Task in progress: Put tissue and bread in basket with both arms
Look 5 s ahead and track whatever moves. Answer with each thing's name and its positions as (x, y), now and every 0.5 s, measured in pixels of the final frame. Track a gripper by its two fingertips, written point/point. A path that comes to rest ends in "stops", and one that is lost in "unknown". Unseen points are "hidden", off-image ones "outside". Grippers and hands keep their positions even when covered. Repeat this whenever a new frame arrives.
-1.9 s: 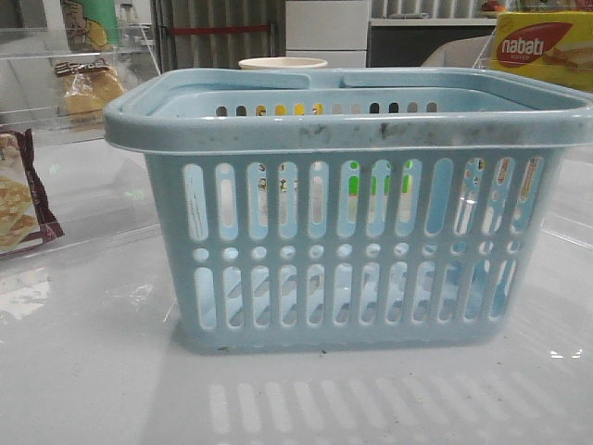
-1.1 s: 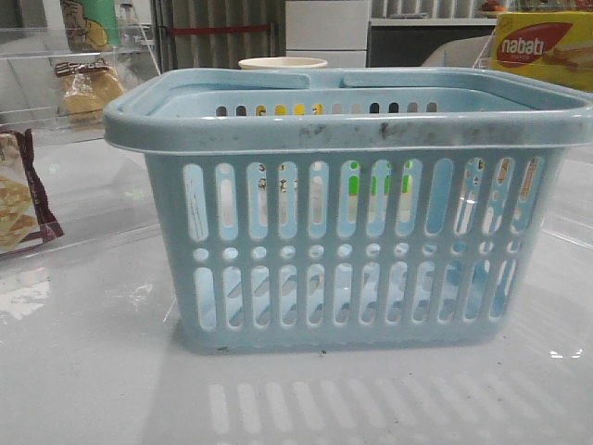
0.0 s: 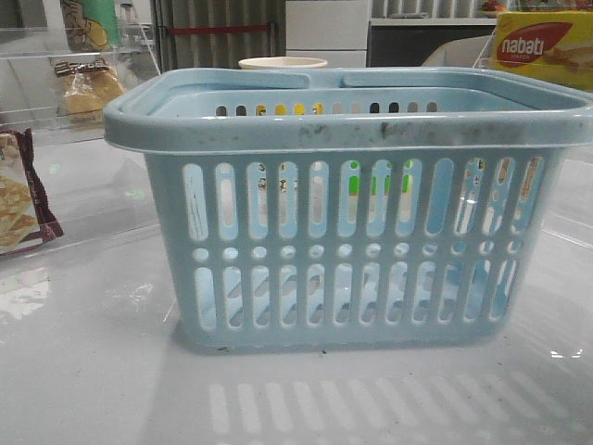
black tissue pack: hidden hidden hidden hidden hidden hidden hidden (381, 64) (405, 219) (417, 266) (417, 266)
right gripper: outside outside outside outside outside outside outside (376, 57)/(413, 60) (374, 43)/(440, 43) outside outside

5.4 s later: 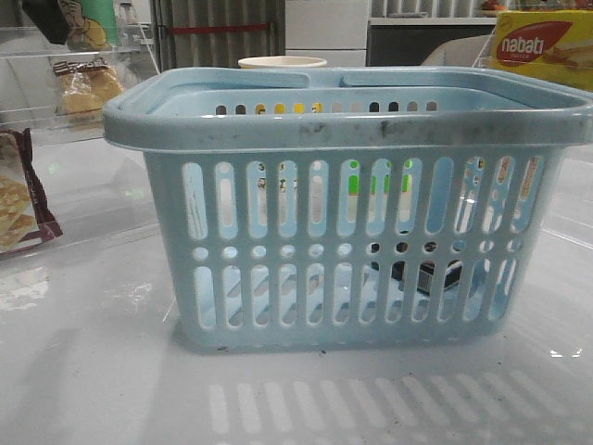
bread in clear wrapper: (90, 90) (90, 90) (89, 89) (65, 27) (208, 3) (295, 155) (313, 218) (311, 225) stops
left gripper: (0, 35)/(59, 42) (33, 82)/(105, 90) (58, 93)/(103, 96) (38, 13)/(68, 20) outside (282, 103)/(329, 110) outside outside outside outside outside

